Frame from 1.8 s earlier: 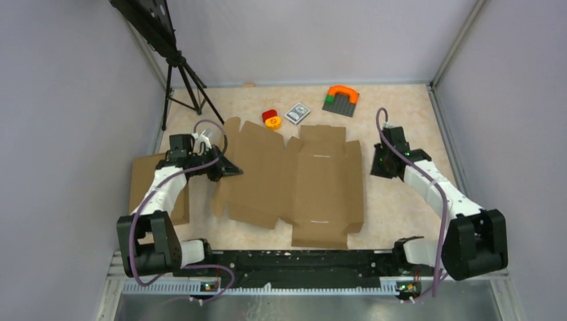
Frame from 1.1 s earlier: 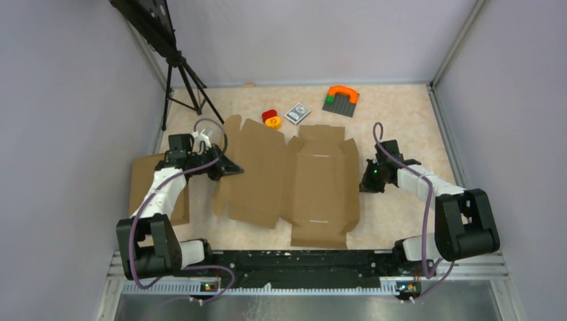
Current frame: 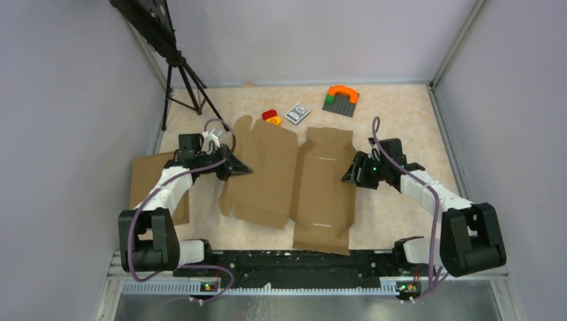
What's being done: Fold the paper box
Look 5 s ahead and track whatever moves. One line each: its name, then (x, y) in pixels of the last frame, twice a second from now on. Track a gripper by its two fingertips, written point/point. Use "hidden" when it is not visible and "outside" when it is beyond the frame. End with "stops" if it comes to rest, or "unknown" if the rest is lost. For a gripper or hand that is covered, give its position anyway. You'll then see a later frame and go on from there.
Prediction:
brown die-cut cardboard box blank: (289, 182) (287, 184) (280, 185) (278, 185) (278, 183) (285, 186) (289, 188) (290, 188) (294, 187) (297, 188) (299, 190)
robot's left gripper: (251, 171)/(252, 171) (238, 178)/(249, 168) (222, 180)/(237, 170) (224, 178)/(236, 169) (229, 175)/(235, 171) (227, 178)/(235, 171) (226, 176)/(232, 170) (234, 174)/(234, 174) (240, 173)/(240, 173) (247, 175)/(247, 175) (248, 179)/(248, 179)
robot's right gripper: (342, 180)/(354, 183) (348, 185)/(354, 187) (352, 183)/(357, 184) (346, 183)/(355, 185) (344, 184)/(344, 184) (351, 181)/(351, 181) (355, 181)/(355, 181) (354, 181)/(354, 181) (351, 181)/(352, 181) (350, 182)/(353, 182) (345, 183)/(355, 183)

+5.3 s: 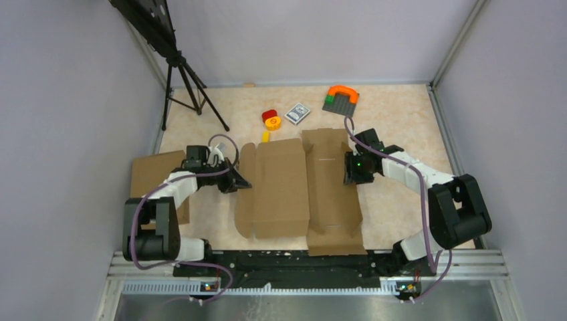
brown die-cut cardboard box blank: (301, 192) (301, 194) (301, 192) (296, 191) (290, 193) (289, 193) (289, 193) (292, 193) (297, 193) (302, 192) (308, 190)
robot's left gripper: (251, 186)/(251, 186) (252, 197)/(258, 193) (254, 192)/(267, 188) (246, 188)/(266, 183) (212, 177)/(235, 169) (226, 183)/(226, 183) (212, 190)/(212, 190) (217, 194)/(217, 194) (231, 193)/(231, 193) (238, 194)/(238, 194) (250, 193)/(250, 193)
robot's right gripper: (345, 183)/(354, 183) (344, 183)/(353, 183) (344, 183)/(352, 183) (344, 184)/(353, 183) (344, 184)/(352, 184) (345, 184)/(352, 184) (345, 184)/(351, 184) (345, 184)/(351, 184) (342, 185)/(351, 185) (333, 186)/(356, 185) (332, 189)/(355, 189)

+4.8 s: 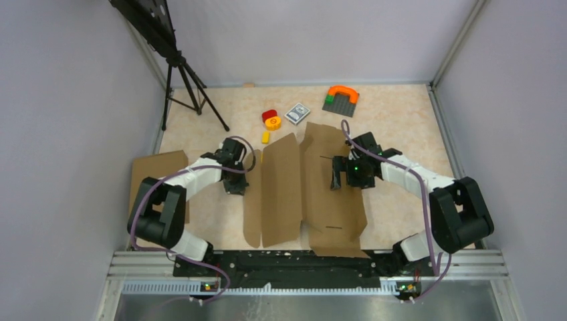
brown die-cut cardboard box blank: (306, 191) (311, 190) (314, 189) (311, 190) (305, 194) (300, 196) stops
robot's left gripper: (244, 193)/(244, 193) (255, 192)/(255, 192) (264, 191)/(264, 191) (249, 191)/(253, 191) (229, 194)/(234, 194) (224, 190)/(235, 190) (255, 165)/(267, 165) (296, 133)/(296, 133) (305, 123)/(319, 125) (311, 133)/(321, 134) (314, 143)/(317, 142)

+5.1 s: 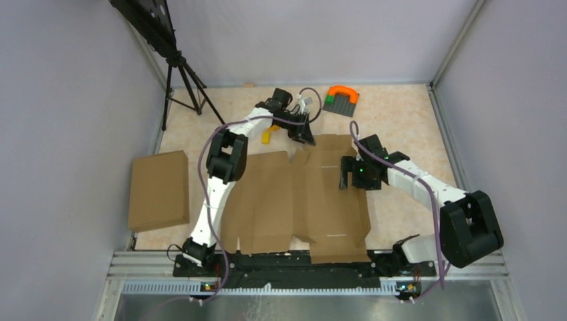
robot's right gripper: (341, 187)/(362, 188) (344, 170)/(366, 173) (341, 163)/(364, 165) (345, 158)/(362, 159) (338, 156)/(354, 156) (342, 161)/(353, 161) (341, 164)/(352, 164) (340, 158)/(357, 159) (353, 163)/(375, 167) (356, 187)/(364, 188) (355, 186)/(358, 186)

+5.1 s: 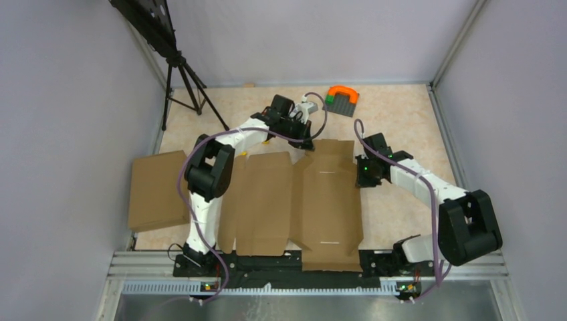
robot's left gripper: (315, 149)/(315, 149) (312, 155)/(315, 157) (310, 157)/(316, 162) (310, 159)/(317, 165) (310, 160)/(319, 168) (314, 158)/(321, 164) (317, 158)/(320, 160) (318, 161)/(318, 161) stops
robot's right gripper: (357, 185)/(358, 185) (357, 182)/(358, 182) (356, 181)/(356, 181) (355, 180)/(355, 180) (354, 180)/(355, 180) (354, 180)/(355, 180) (354, 180)/(355, 180) (352, 180)/(354, 180) (346, 176)/(357, 178) (341, 176)/(362, 180) (339, 173)/(360, 177)

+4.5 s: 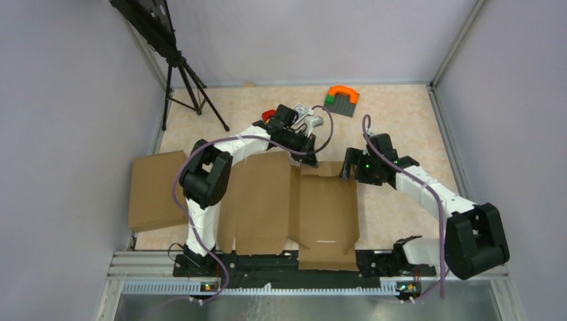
brown die-cut cardboard box blank: (289, 208) (289, 208) (289, 208) (288, 208) (286, 206) (284, 204) (282, 201) stops
robot's left gripper: (318, 165)/(318, 166) (318, 165)/(318, 166) (318, 164)/(319, 165) (317, 165)/(318, 166) (317, 165)/(318, 166) (316, 163)/(322, 168) (311, 154)/(322, 160) (260, 135)/(280, 135) (210, 168)/(228, 159) (210, 188)/(226, 179) (225, 193)/(229, 190)
robot's right gripper: (340, 176)/(362, 180) (339, 173)/(360, 177) (338, 173)/(356, 176) (336, 165)/(354, 171) (337, 170)/(351, 174) stops

